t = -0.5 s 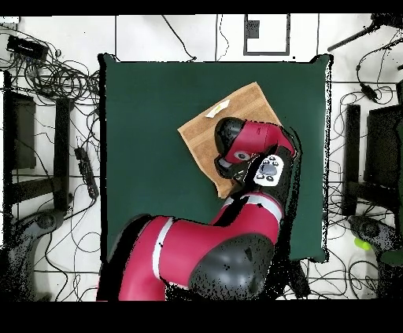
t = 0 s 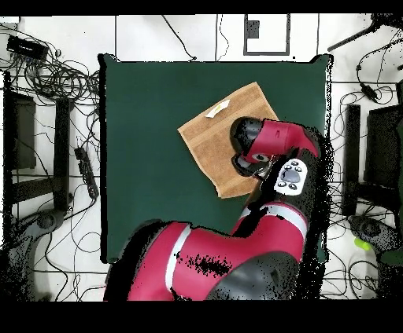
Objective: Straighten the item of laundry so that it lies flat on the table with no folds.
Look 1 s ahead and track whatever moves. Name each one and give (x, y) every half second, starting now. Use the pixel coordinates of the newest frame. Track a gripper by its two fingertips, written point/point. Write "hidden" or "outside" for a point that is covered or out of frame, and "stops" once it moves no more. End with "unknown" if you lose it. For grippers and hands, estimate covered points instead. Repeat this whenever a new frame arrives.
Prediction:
gripper: (257, 177)/(267, 183) (268, 169)/(278, 177) (266, 157)/(277, 166)

